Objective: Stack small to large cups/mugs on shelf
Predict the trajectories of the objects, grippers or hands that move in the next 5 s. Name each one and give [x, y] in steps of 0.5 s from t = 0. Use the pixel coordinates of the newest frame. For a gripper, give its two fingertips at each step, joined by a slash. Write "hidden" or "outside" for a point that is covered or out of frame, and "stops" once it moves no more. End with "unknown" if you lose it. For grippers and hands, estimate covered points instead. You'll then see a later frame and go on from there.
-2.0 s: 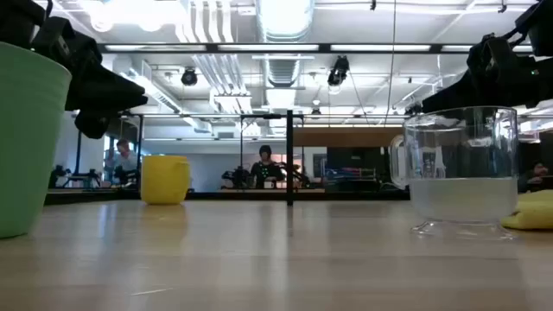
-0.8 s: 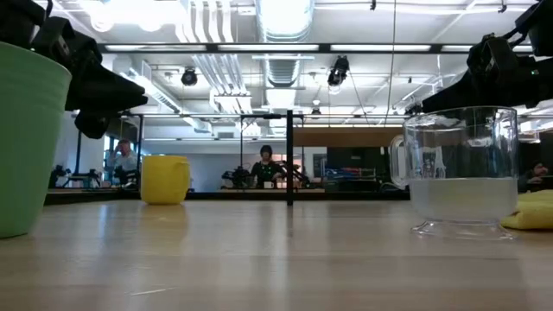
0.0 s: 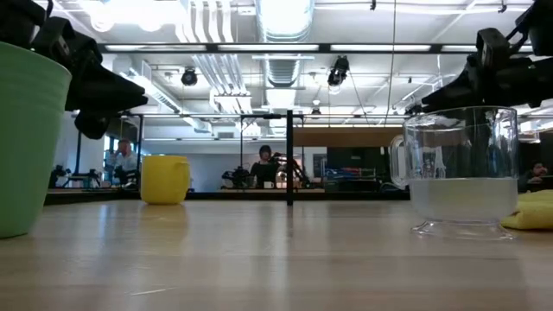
robot's left gripper: [146, 99]/[145, 92] [147, 103]/[146, 97] [147, 45]/[145, 43] outside outside outside outside stops
robot's right gripper: [421, 105]/[421, 111] [418, 102]/[419, 108] [404, 11]/[404, 15] outside [451, 39]/[444, 50] [447, 110]/[445, 116] [441, 98]/[441, 106] [441, 102]/[442, 110] [440, 102]/[442, 110] [435, 110]/[437, 118] [445, 141]/[447, 145]

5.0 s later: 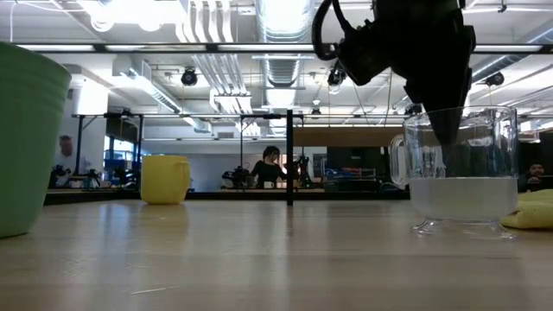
clear glass mug: [459, 172] [442, 164] [377, 98] [325, 53] [327, 87] [325, 106] stops
robot's left gripper: outside outside outside outside outside outside outside outside [145, 61]/[147, 60] [180, 101]/[181, 99] [161, 138]/[160, 137]
robot's right gripper: [445, 141]/[447, 145] [432, 139]/[432, 139] [336, 32]/[336, 32] [343, 49]/[343, 49] [339, 85]/[339, 85] [335, 97]/[336, 97] [321, 75]/[326, 78] outside outside outside outside

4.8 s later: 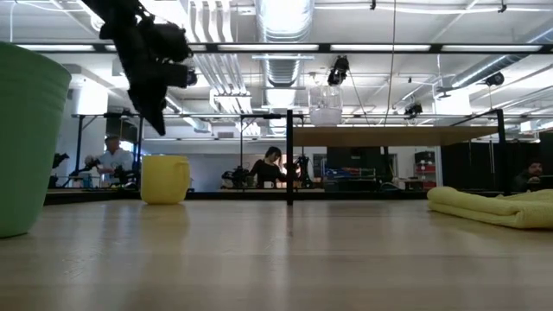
yellow mug: [165, 180] [166, 180] [168, 180] [169, 180] [169, 180] [169, 180] [174, 120] [179, 60] [184, 25] [187, 21] [187, 20]
robot's left gripper: [166, 128]/[166, 126] [164, 144]/[162, 143] [164, 153]/[162, 151] [164, 141]/[162, 139] [167, 152]/[165, 151] [165, 164]/[165, 164] [182, 91]/[182, 90] [183, 2]/[183, 2] outside outside outside

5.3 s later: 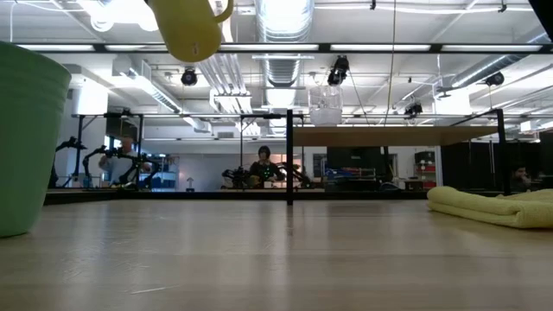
yellow mug: [187, 19] [190, 15] [193, 12] [225, 21] [296, 16] [353, 24] [381, 59] [386, 78] [387, 87] [389, 96] [388, 103]
robot's right gripper: outside outside outside outside outside [371, 2]/[374, 3] [398, 39]/[401, 40] [405, 73]/[408, 73] [403, 75]/[406, 76] [401, 81]/[405, 81] [400, 90]/[403, 90]

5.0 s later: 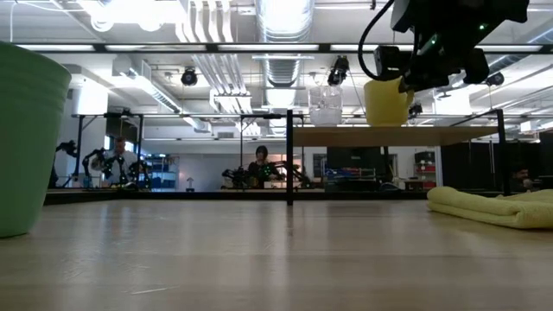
tall green cup: [7, 139] [7, 139] [7, 139] [7, 139] [7, 139] [7, 139] [7, 139] [26, 131] [138, 97] [259, 107] [297, 138]
robot's left gripper: outside outside outside outside outside [63, 36]/[52, 19] [38, 62]/[22, 46] [36, 85]/[28, 78] [173, 59]/[173, 59] [252, 85]/[252, 85] [276, 123]/[276, 122]
robot's right gripper: [400, 90]/[403, 90] [396, 97]/[399, 97] [390, 104]/[403, 104] [363, 66]/[373, 68] outside outside outside outside outside outside outside

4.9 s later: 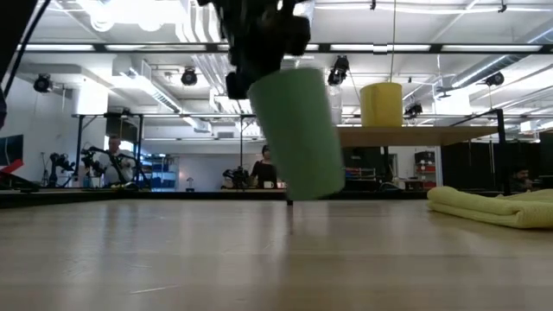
tall green cup: [299, 134] [287, 152] [293, 143] [292, 146] [294, 149] [303, 152] [317, 156] stops
robot's left gripper: [285, 106]/[285, 105] [277, 121]/[277, 121] [282, 115]/[282, 115] [282, 117]/[282, 117] [283, 121]/[283, 121] [289, 126]/[289, 125] [298, 124]/[300, 118] [307, 91]/[309, 83] outside outside outside
robot's right gripper: outside outside outside outside outside outside outside outside outside/[325, 9] [315, 82]/[316, 87] [315, 98]/[315, 103]

